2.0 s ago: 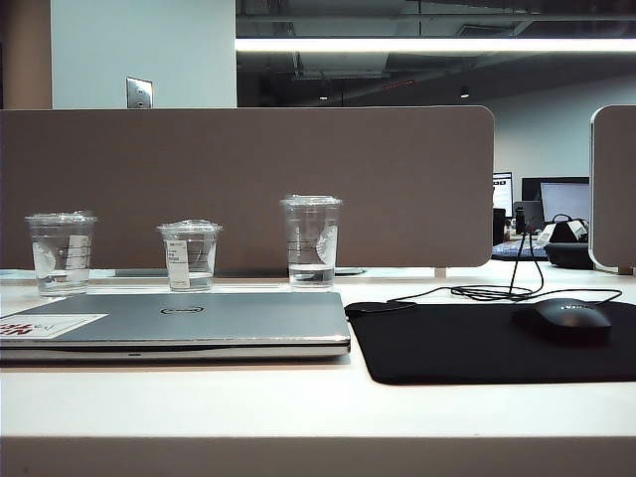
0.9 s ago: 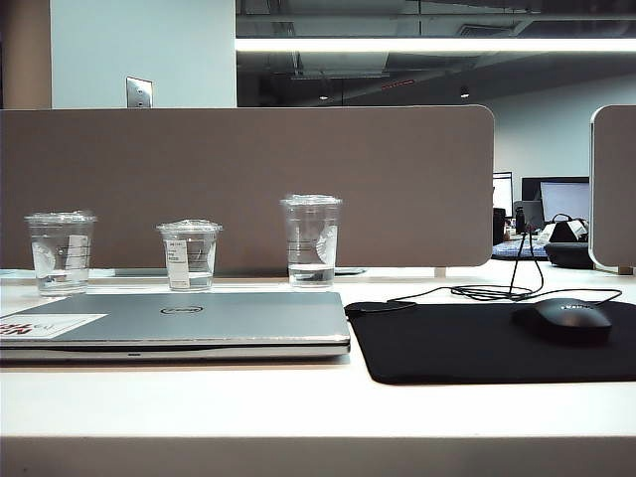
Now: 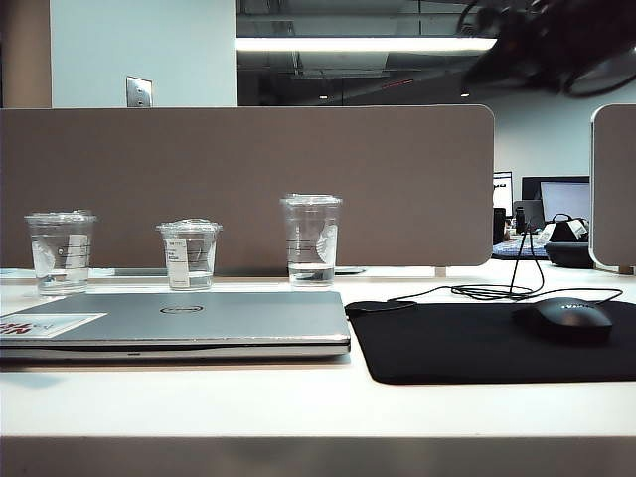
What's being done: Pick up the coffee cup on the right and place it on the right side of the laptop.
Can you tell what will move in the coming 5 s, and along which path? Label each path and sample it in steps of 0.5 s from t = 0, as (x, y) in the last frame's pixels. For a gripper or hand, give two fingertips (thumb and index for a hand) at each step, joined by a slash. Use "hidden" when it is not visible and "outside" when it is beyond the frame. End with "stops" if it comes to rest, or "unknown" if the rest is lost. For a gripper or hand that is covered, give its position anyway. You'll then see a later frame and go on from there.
tall clear plastic lidded cup: (311, 241) (311, 241) (311, 241) (311, 241) (311, 241) (309, 240) (303, 240) (299, 240) stops
human hand: outside outside outside outside outside outside outside outside (549, 64)/(506, 47) (537, 60)/(494, 42) (530, 38)/(499, 15)
robot's right gripper: (465, 82)/(472, 84) (383, 150)/(426, 163) (356, 199)/(392, 208) (332, 212)/(364, 219) (321, 224)/(351, 229) (308, 231)/(338, 232) (301, 237)/(331, 237) (292, 242)/(323, 241) (284, 243)/(319, 240) (284, 243)/(318, 240) (293, 242)/(311, 241)

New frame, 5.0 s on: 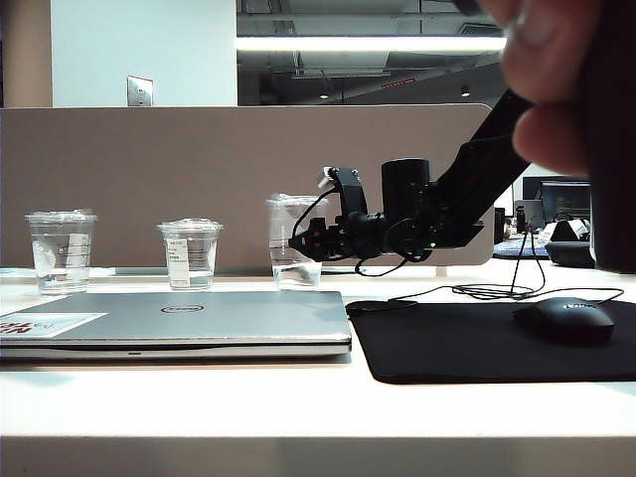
tall clear plastic lidded cup: (297, 241) (297, 239) (308, 214) (344, 189) (354, 181) (366, 179) (381, 157) (403, 128) (421, 149) (422, 188) (423, 221)
human hand: (530, 40)/(499, 16) (535, 7)/(505, 3) outside outside outside outside outside outside outside outside outside
robot's right gripper: (293, 242)/(311, 241) (292, 240)/(311, 238) (304, 212)/(321, 214) (341, 185)/(356, 191) (351, 178)/(365, 182) (358, 177)/(373, 181) (378, 134)/(395, 136) (397, 137)/(415, 139) (416, 150)/(435, 154) (422, 191)/(443, 195) (415, 219)/(437, 223)

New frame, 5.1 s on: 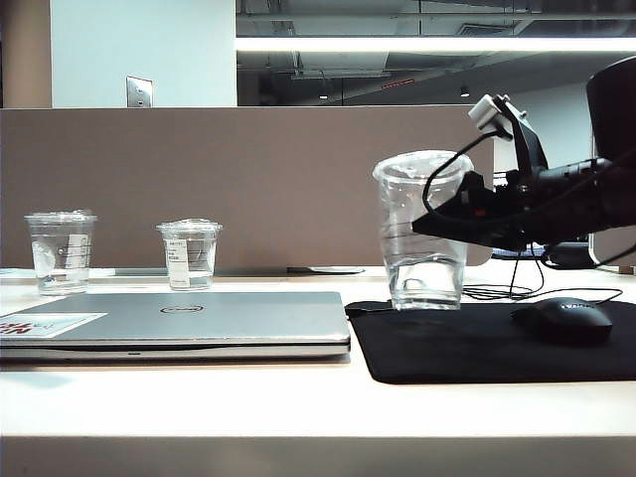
tall clear plastic lidded cup: (424, 230) (420, 243) (420, 251) stops
robot's right gripper: (419, 226)/(441, 230) (414, 242)/(436, 245) (401, 238)/(444, 245) (408, 218)/(448, 228) (427, 206)/(470, 224) (469, 150)/(520, 176) (584, 19)/(586, 20) outside outside outside outside

